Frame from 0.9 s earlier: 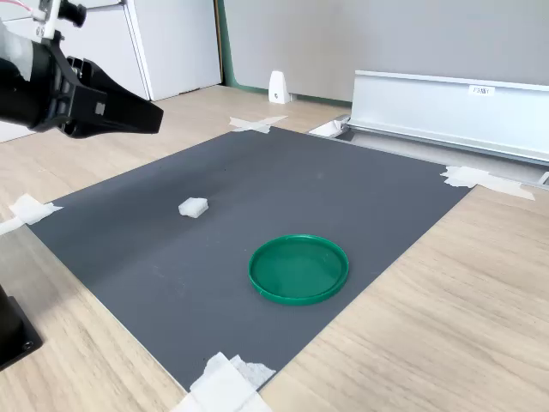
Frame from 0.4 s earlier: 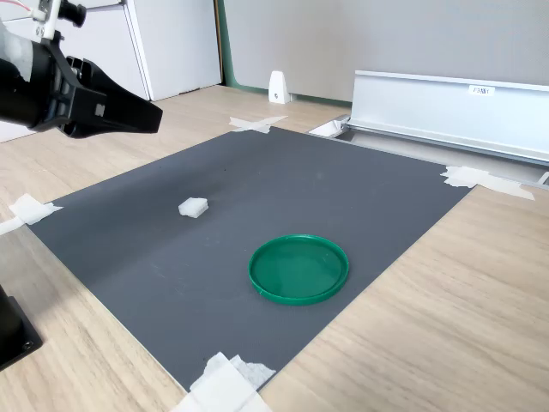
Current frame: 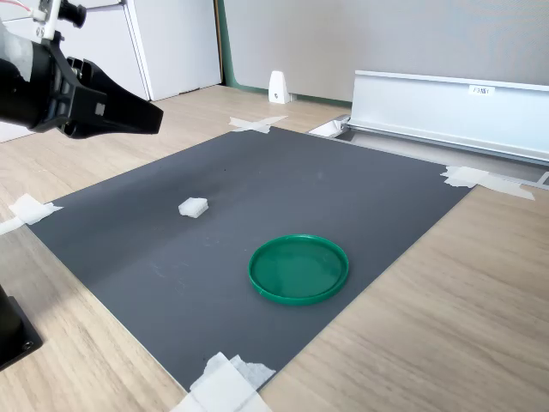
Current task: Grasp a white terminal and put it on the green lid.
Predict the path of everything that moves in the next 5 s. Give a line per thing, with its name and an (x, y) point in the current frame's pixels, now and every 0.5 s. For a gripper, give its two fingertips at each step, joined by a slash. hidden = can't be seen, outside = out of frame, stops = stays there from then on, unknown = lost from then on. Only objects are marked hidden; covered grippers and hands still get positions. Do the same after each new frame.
white terminal block: (194, 207) (194, 207) (194, 207) (194, 207) (194, 207) (194, 207) (194, 207) (194, 207) (194, 207) (194, 198) (222, 220)
gripper: (152, 118)/(152, 118) (157, 136)/(157, 136) (125, 121)/(125, 121) (117, 113)/(166, 119) (165, 141)/(222, 151) (154, 163)/(209, 173) (166, 187)/(218, 199) (172, 195)/(222, 207) (175, 203)/(219, 212) (188, 203)/(208, 207) (182, 183)/(204, 188)

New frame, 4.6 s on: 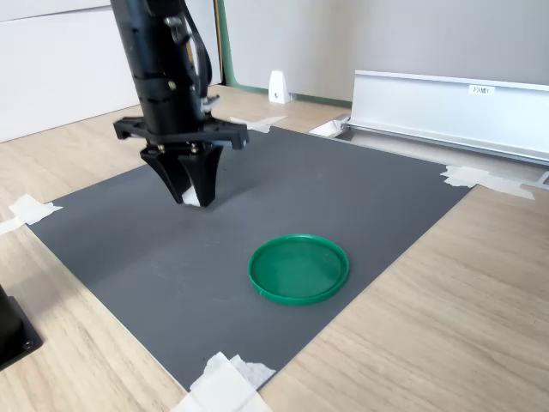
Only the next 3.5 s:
white terminal block: (194, 196) (229, 226) (265, 256) (295, 253) (297, 258) stops
gripper: (185, 195)/(205, 199) (192, 189)/(214, 195) (255, 244)/(280, 254) (296, 241)/(323, 249) (273, 246)/(324, 264) (280, 125)/(307, 123) outside (170, 114)/(171, 114)

